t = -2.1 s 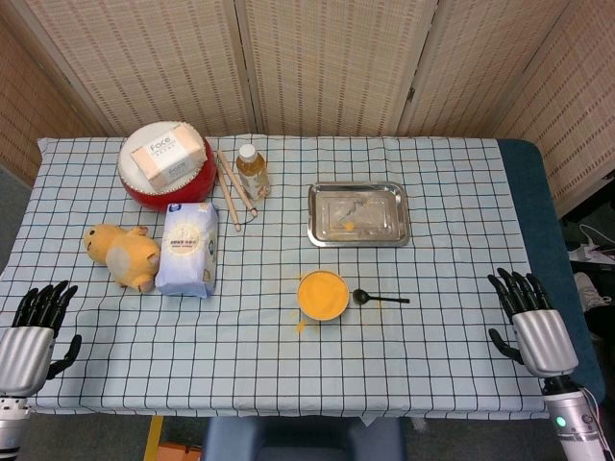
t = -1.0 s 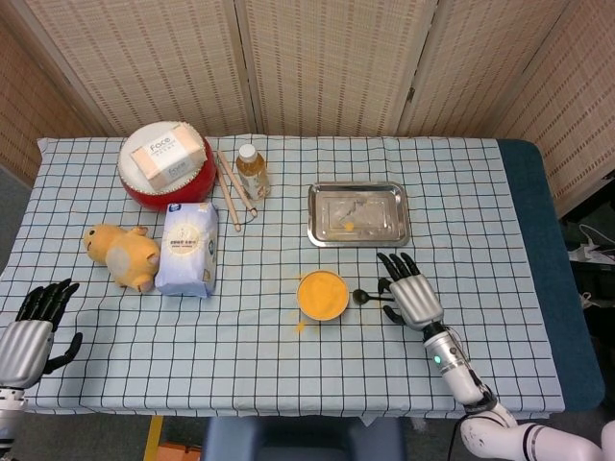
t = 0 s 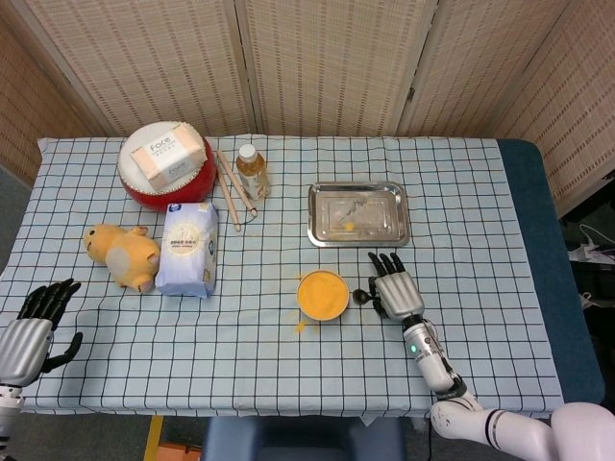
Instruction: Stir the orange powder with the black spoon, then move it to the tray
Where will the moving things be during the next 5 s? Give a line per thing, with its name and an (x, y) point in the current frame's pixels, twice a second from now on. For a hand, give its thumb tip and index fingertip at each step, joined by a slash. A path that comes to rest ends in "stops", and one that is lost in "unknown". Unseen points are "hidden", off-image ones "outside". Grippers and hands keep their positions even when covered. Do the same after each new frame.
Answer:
black spoon: (379, 298) (381, 300) (381, 292) (350, 284) (332, 283) stops
right robot hand: (375, 302)/(373, 294) (375, 303)/(373, 296) (377, 295)/(376, 290) (347, 287)/(345, 282) (335, 287)/(331, 277) (348, 284)/(342, 269) (361, 276)/(357, 266) stops

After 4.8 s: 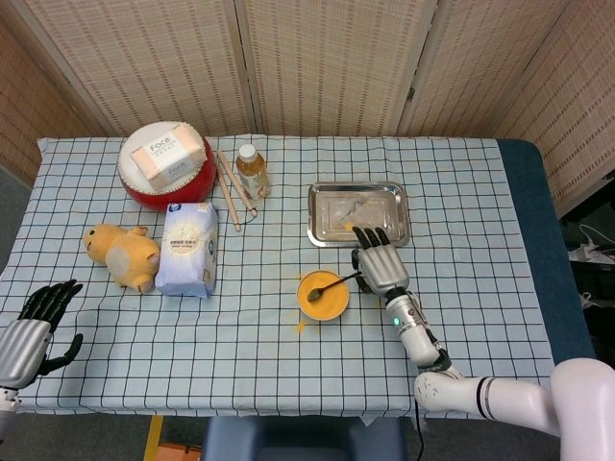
black spoon: (332, 285) (332, 285) (331, 285) (329, 281) (328, 277) (331, 282) (337, 292) (333, 284) (334, 292) (337, 295) (339, 298)
right robot hand: (358, 276)/(357, 270) (357, 276)/(356, 271) (356, 277)/(354, 272) (355, 275)/(353, 270) (355, 272)/(353, 267) (357, 277)/(355, 272) (363, 285)/(360, 280) (361, 279)/(358, 274) (362, 288)/(359, 283) (366, 288)/(363, 283) (366, 291)/(363, 286)

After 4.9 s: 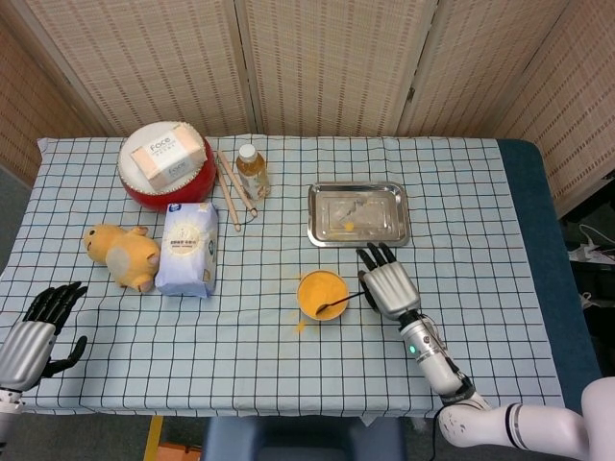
black spoon: (340, 302) (335, 285) (337, 292) (338, 290) (338, 284) (335, 279) (335, 289) (342, 285) (355, 249) (357, 233) (356, 226)
right robot hand: (367, 294)/(364, 289) (361, 279)/(358, 275) (365, 285)/(362, 280) (365, 283)/(362, 279) (364, 278)/(361, 273) (361, 275)/(359, 270) (361, 284)/(358, 279) (370, 279)/(367, 274) (383, 247)/(381, 242) (383, 234)/(382, 228) (380, 233)/(378, 211)

